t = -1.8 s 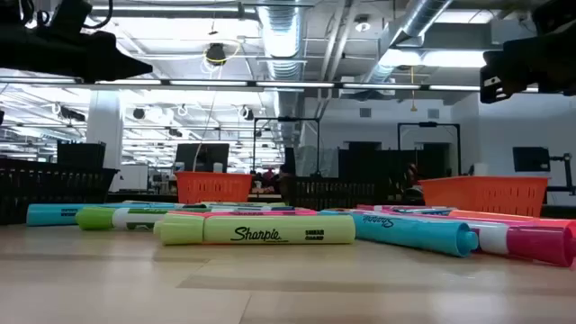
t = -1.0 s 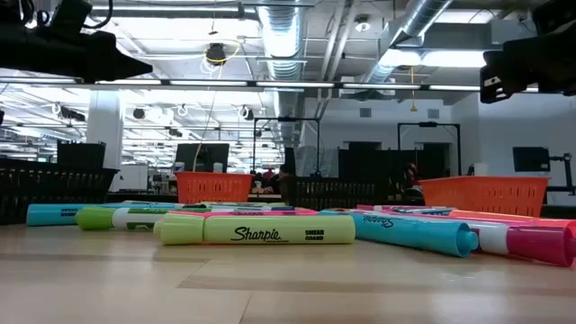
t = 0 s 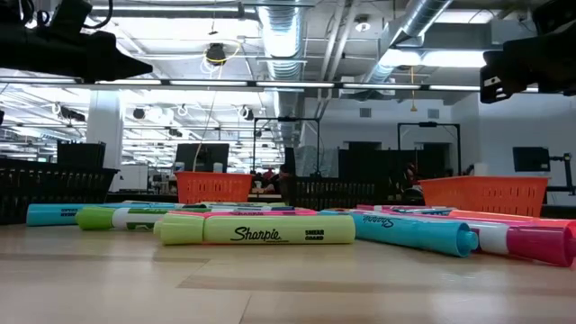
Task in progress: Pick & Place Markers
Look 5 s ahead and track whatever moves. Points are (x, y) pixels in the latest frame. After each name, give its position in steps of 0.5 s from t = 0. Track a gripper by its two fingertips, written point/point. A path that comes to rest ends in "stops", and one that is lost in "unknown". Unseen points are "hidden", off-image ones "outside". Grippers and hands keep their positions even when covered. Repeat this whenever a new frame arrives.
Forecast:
dark green marker: (151, 204) (151, 204) (151, 204) (151, 204) (151, 204) (151, 204) (151, 204) (151, 204) (151, 205) (156, 185) (123, 143)
robot's left gripper: (146, 67)/(152, 67) (146, 67)/(152, 67) (147, 65)/(152, 66) (150, 59)/(154, 53) (153, 45)/(154, 37) (166, 60)/(164, 51) (219, 73)/(219, 67) (194, 129)/(191, 126) (166, 198)/(158, 198) (158, 215)/(153, 217) (165, 122)/(163, 118)
robot's right gripper: (503, 51)/(486, 59) (503, 51)/(486, 59) (503, 51)/(486, 59) (503, 50)/(486, 58) (504, 32)/(487, 39) outside outside outside (300, 60)/(303, 71) (300, 56)/(303, 67) (300, 61)/(303, 71)

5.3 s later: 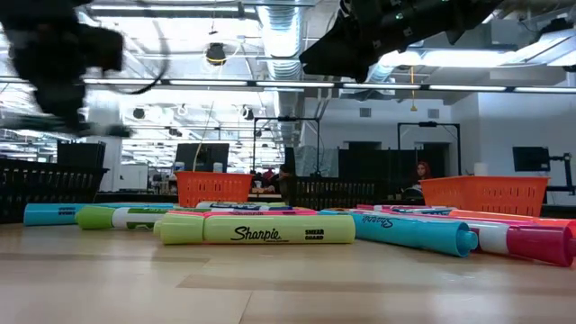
slim grey marker: (230, 204) (230, 204) (230, 204) (230, 204) (230, 204) (227, 204) (223, 173) (222, 135) (225, 154) hidden hidden
orange plastic basket: (213, 188) (213, 188) (213, 188) (215, 188) (218, 188) (226, 188) (226, 188) (226, 188) (224, 187) (215, 181) (217, 184)
robot's left gripper: (75, 137)/(74, 132) (22, 180)/(24, 176) (126, 105)/(122, 89) (182, 159)/(176, 155) (187, 198)/(183, 202) (189, 211)/(183, 216) (180, 211)/(179, 211) (210, 129)/(210, 129) (207, 166)/(206, 167) (212, 170)/(208, 177) (223, 151)/(219, 158)
robot's right gripper: (300, 60)/(303, 70) (300, 54)/(302, 65) (300, 58)/(303, 68) (300, 58)/(303, 68) (300, 59)/(303, 68) (300, 59)/(303, 68) (300, 59)/(303, 68) (300, 60)/(303, 69) (300, 61)/(303, 70) (300, 63)/(303, 71) (304, 73)/(307, 80)

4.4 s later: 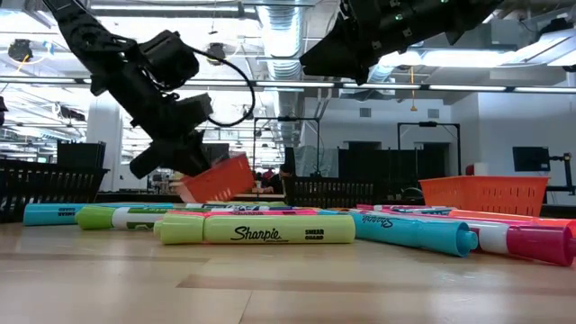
purple-capped marker: (268, 209) (268, 209) (268, 209) (268, 209) (268, 209) (268, 209) (273, 197) (280, 176) (288, 156) (338, 157) hidden
robot's left gripper: (211, 173)/(208, 178) (221, 160)/(216, 168) (224, 99)/(222, 100) (228, 93)/(227, 89) (228, 96)/(228, 93) (229, 100)/(229, 97) stops
robot's right gripper: (300, 62)/(303, 71) (302, 68)/(305, 76) (309, 63)/(309, 73) (300, 132)/(304, 139) (296, 204)/(304, 206) (302, 206)/(311, 204) (263, 199)/(275, 198) (267, 216)/(273, 215) (272, 152)/(275, 152) (327, 165)/(330, 163) (297, 157)/(302, 156)

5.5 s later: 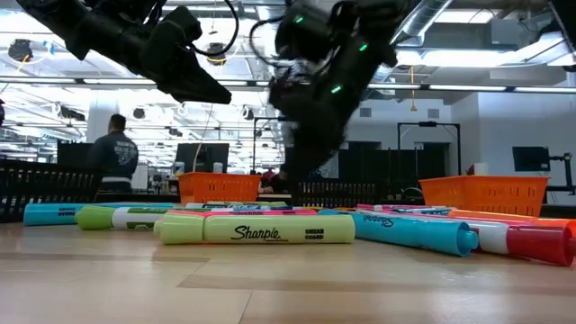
yellow-capped marker: hidden hidden (297, 209) (307, 181) (317, 153) hidden hidden hidden hidden hidden hidden
orange-capped white marker: (353, 212) (353, 212) (353, 212) (353, 212) (353, 212) (353, 212) (353, 212) (353, 212) (353, 212) (354, 212) (342, 201)
robot's left gripper: (229, 100)/(229, 97) (231, 108)/(230, 105) (232, 106)/(230, 103) (217, 141)/(215, 137) (213, 150)/(210, 146) stops
robot's right gripper: (281, 190)/(285, 189) (292, 198)/(298, 195) (285, 210)/(289, 207) (286, 217)/(288, 216) (294, 149)/(294, 149) (322, 173)/(325, 172) (322, 173)/(327, 172) (336, 189)/(344, 187) (337, 206)/(346, 205) (338, 208)/(346, 207) (343, 219)/(347, 218)

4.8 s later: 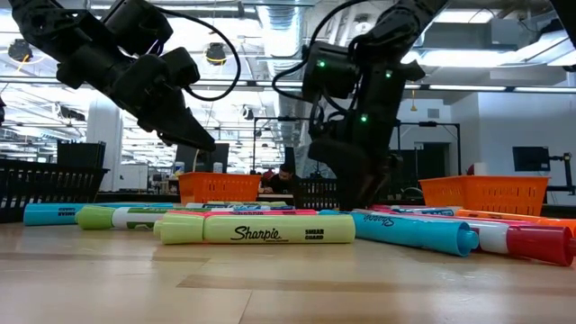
orange-capped white marker: (356, 212) (320, 184) (338, 165) hidden hidden hidden hidden hidden hidden hidden hidden
robot's left gripper: (214, 148)/(212, 143) (214, 147)/(212, 142) (214, 147)/(212, 142) (214, 147)/(212, 142) (213, 144)/(209, 138) (216, 139)/(213, 133) (217, 139)/(213, 133) (217, 138)/(213, 132) (217, 138)/(213, 132) (212, 132)/(206, 125) (178, 128)/(168, 115)
robot's right gripper: (346, 220)/(353, 218) (305, 181)/(308, 181) (328, 170)/(330, 169) (323, 177)/(333, 175) (331, 178)/(344, 178) (344, 214)/(357, 213) (335, 214)/(338, 214) (305, 146)/(307, 145) (335, 176)/(339, 174) (320, 158)/(327, 157) (333, 191)/(343, 190)

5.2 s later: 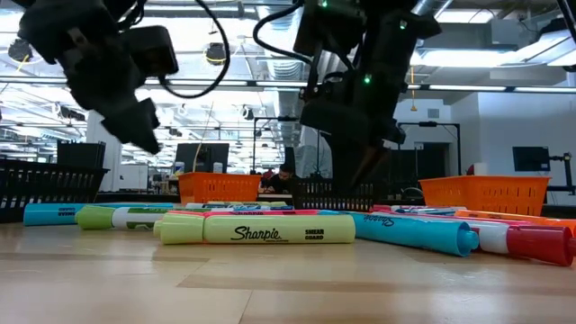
blue highlighter: (99, 214) (103, 214) (114, 198) (154, 132) (171, 112) (179, 110) (181, 111) (183, 110) (195, 126) (306, 130) (447, 127)
black plastic basket: (46, 191) (31, 190) stops
robot's left gripper: (155, 152)/(148, 142) (125, 222)/(118, 221) (131, 219)/(128, 219) (180, 123)/(178, 119) (191, 115)/(187, 110) (203, 107)/(199, 102) (205, 106)/(201, 101) (205, 106)/(200, 100) (210, 107)/(204, 100) (205, 122)/(198, 115) (197, 136)/(191, 130)
robot's right gripper: (337, 196)/(346, 194) (339, 196)/(346, 194) (338, 196)/(345, 194) (302, 182)/(309, 181) (220, 109)/(228, 113) (201, 86)/(207, 96) (202, 88)/(207, 96) (205, 93)/(208, 98) (224, 107)/(228, 112) (324, 109)/(327, 109) (456, 113)/(461, 111)

